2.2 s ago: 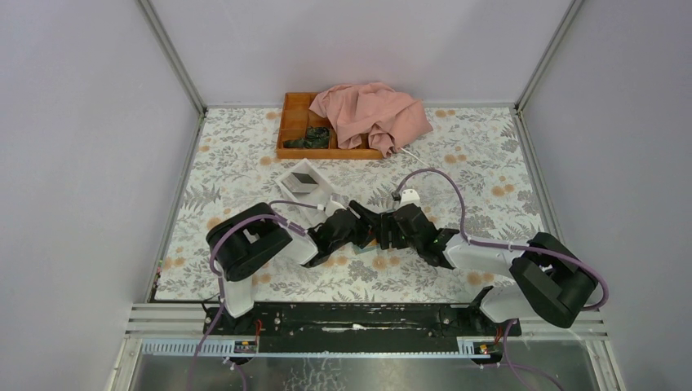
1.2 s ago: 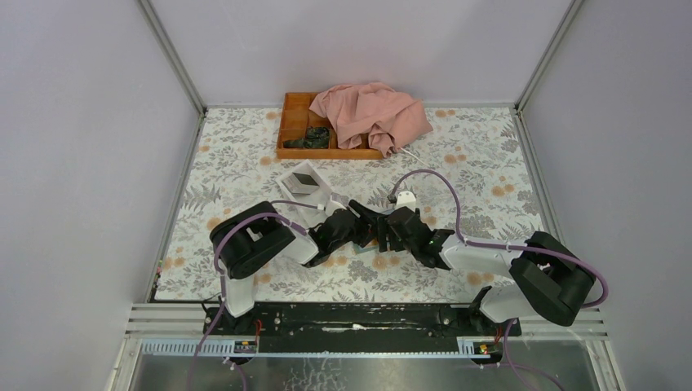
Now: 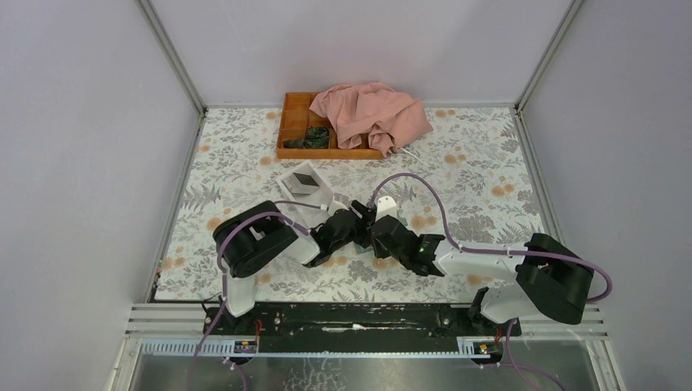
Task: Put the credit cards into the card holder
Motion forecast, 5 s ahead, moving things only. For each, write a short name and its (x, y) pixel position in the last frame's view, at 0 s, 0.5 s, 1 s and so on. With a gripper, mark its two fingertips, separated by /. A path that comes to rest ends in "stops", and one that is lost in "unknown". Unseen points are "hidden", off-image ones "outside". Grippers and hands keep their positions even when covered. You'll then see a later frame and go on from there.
robot's right gripper: (372, 240)/(376, 238) (376, 240)/(376, 240) (377, 238)/(377, 238) (378, 238)/(378, 238) (380, 237)/(380, 237) (386, 232)/(386, 232) (390, 229)/(390, 229) (383, 231)/(383, 231) (380, 236)/(380, 236) (382, 234)/(382, 234) (386, 231)/(386, 231)

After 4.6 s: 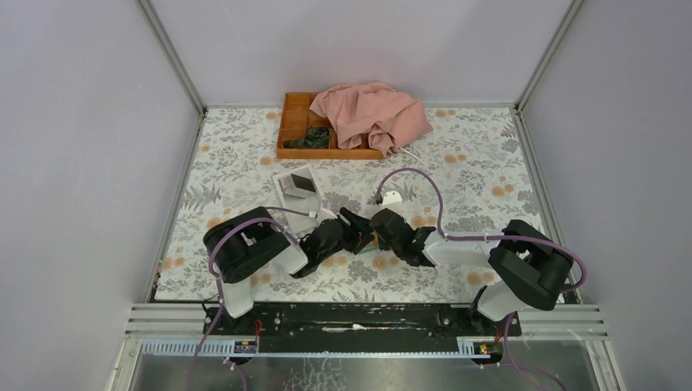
robot's left gripper: (373, 235)/(380, 223) (374, 236)/(380, 224) (374, 236)/(378, 228) (376, 235)/(377, 234) (379, 231)/(379, 231) (380, 232)/(380, 232) (381, 233)/(381, 233) (380, 228)/(380, 228) (373, 235)/(373, 235) (380, 236)/(380, 236) (378, 235)/(378, 235)
robot's right gripper: (383, 233)/(383, 233) (385, 231)/(385, 231) (387, 224)/(389, 223) (402, 224)/(402, 224) stops

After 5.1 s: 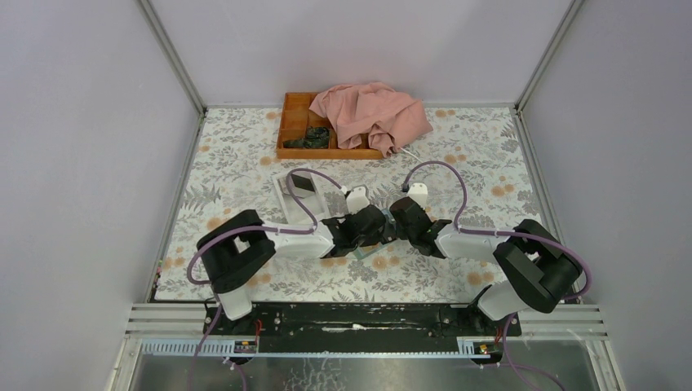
robot's left gripper: (378, 232)/(378, 232) (373, 227)/(373, 227) (364, 238)/(364, 238) stops
robot's right gripper: (402, 225)/(402, 225) (406, 226)/(407, 226) (400, 235)/(402, 234) (396, 242)/(396, 242) (395, 242)/(395, 242) (399, 235)/(399, 235) (395, 234)/(395, 234) (381, 238)/(381, 238) (375, 237)/(375, 237) (377, 234)/(377, 234) (382, 231)/(382, 231)

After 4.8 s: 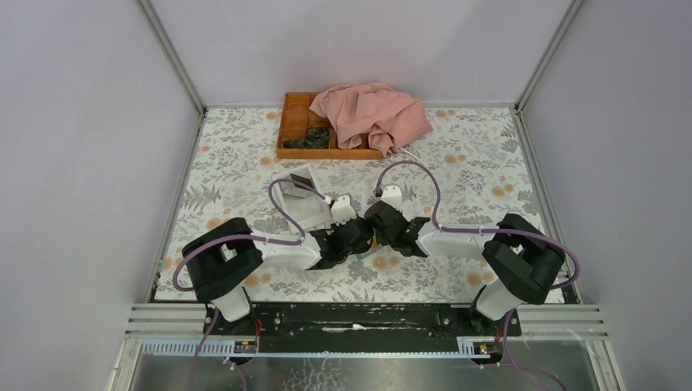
robot's left gripper: (365, 238)/(365, 238) (364, 238)/(364, 238) (362, 239)/(362, 239) (361, 240)/(361, 240) (361, 240)/(361, 240) (361, 239)/(361, 239) (358, 240)/(358, 240) (345, 236)/(352, 235) (332, 250)/(332, 249) (341, 247)/(341, 247) (341, 247)/(341, 247)
robot's right gripper: (383, 231)/(383, 231) (376, 230)/(378, 230) (379, 228)/(396, 224) (383, 227)/(402, 221) (385, 221)/(401, 216) (390, 219)/(398, 216) (395, 216)/(395, 216) (394, 210)/(394, 210) (392, 211)/(392, 211) (378, 219)/(378, 219) (362, 225)/(362, 225)

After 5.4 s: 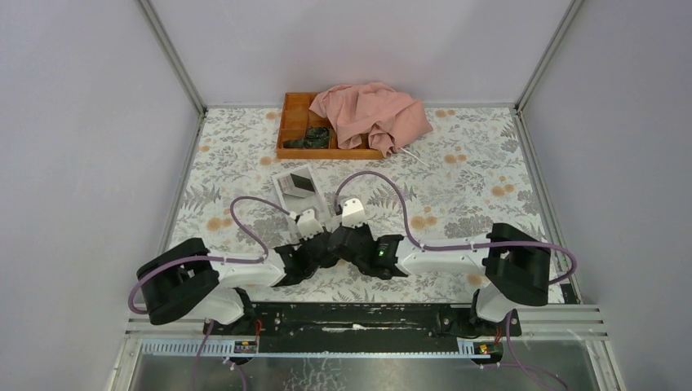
robot's left gripper: (338, 249)/(338, 249) (336, 250)/(336, 250) (332, 250)/(332, 250) (322, 253)/(322, 253) (332, 227)/(332, 227) (343, 227)/(343, 227) (348, 228)/(348, 228) (345, 239)/(345, 239) (351, 236)/(351, 236) stops
robot's right gripper: (353, 237)/(353, 237) (337, 240)/(339, 239) (331, 242)/(343, 237) (323, 247)/(336, 241) (343, 237)/(345, 236) (362, 236)/(362, 236) (348, 247)/(348, 247) (346, 249)/(346, 249) (353, 250)/(356, 249) (362, 237)/(378, 235) (375, 234)/(390, 235)

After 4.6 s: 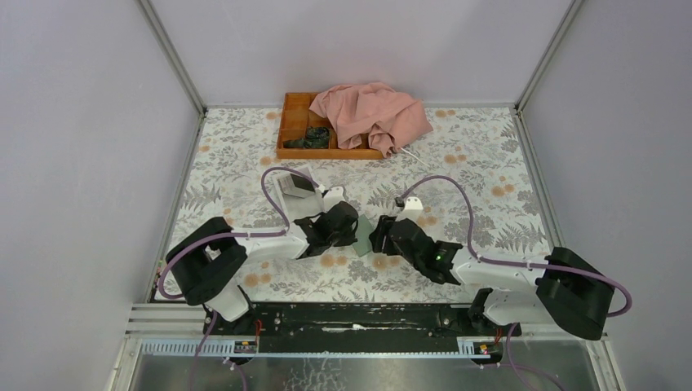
green card holder: (364, 234) (364, 234) (364, 234) (373, 217) (374, 215) (371, 223) (368, 229) (366, 235) (364, 239) (363, 243) (365, 247)
robot's left gripper: (353, 235)/(353, 235) (354, 234)/(354, 234) (355, 235)/(355, 235) (342, 240)/(343, 240) (332, 233)/(333, 233) (317, 238)/(318, 238) (309, 237)/(310, 237) (311, 233)/(311, 233) (311, 236)/(328, 232) (326, 238)/(342, 234) (334, 239)/(346, 237)
robot's right gripper: (370, 235)/(387, 234) (372, 236)/(386, 238) (364, 235)/(369, 236) (375, 225)/(376, 225) (381, 221)/(383, 221) (375, 239)/(376, 239) (350, 254)/(363, 248) (349, 255)/(361, 250) (370, 226)/(405, 225) (384, 236)/(410, 231) (374, 230)/(391, 227)

